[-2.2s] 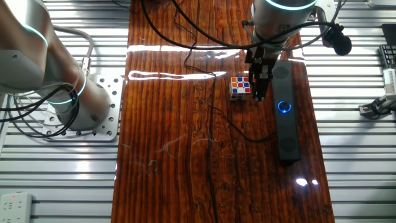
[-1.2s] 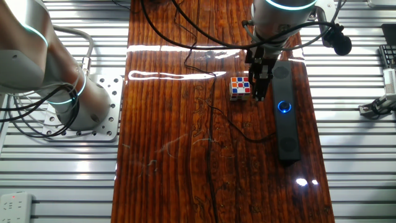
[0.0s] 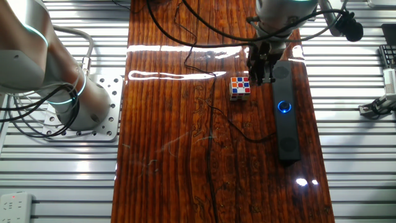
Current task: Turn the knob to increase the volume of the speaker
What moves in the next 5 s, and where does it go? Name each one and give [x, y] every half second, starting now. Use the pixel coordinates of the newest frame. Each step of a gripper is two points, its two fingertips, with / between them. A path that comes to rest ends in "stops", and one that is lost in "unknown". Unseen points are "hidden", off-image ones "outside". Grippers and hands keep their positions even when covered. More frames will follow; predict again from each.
gripper: [252, 79]/[253, 87] [253, 81]/[253, 81] [253, 81]/[253, 81] [254, 81]/[254, 81] [259, 82]/[259, 82] [265, 85]/[265, 85] [272, 89]/[272, 89] [274, 94]/[274, 94] [279, 97]/[279, 97] [280, 99]/[280, 99] [282, 100]/[282, 100]

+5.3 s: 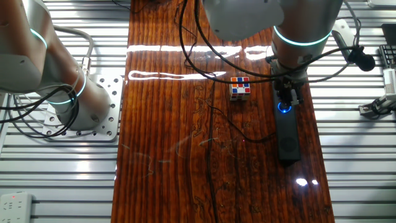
gripper: [283, 101]/[283, 101] [284, 102]/[284, 102] [285, 103]/[285, 103] [285, 104]/[285, 104] [284, 102]/[286, 106] [283, 97]/[288, 109] stops

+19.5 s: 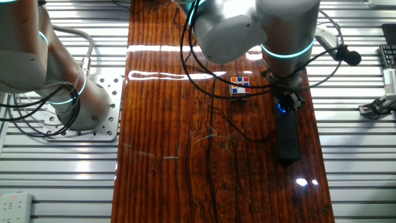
gripper: [283, 104]/[287, 110] [283, 104]/[287, 111] [283, 104]/[287, 110] [284, 103]/[287, 110] [284, 105]/[287, 111] [284, 103]/[287, 110] [285, 103]/[287, 110] [287, 109]/[290, 116] [282, 98]/[288, 111] [280, 94]/[291, 119] [282, 96]/[292, 118]

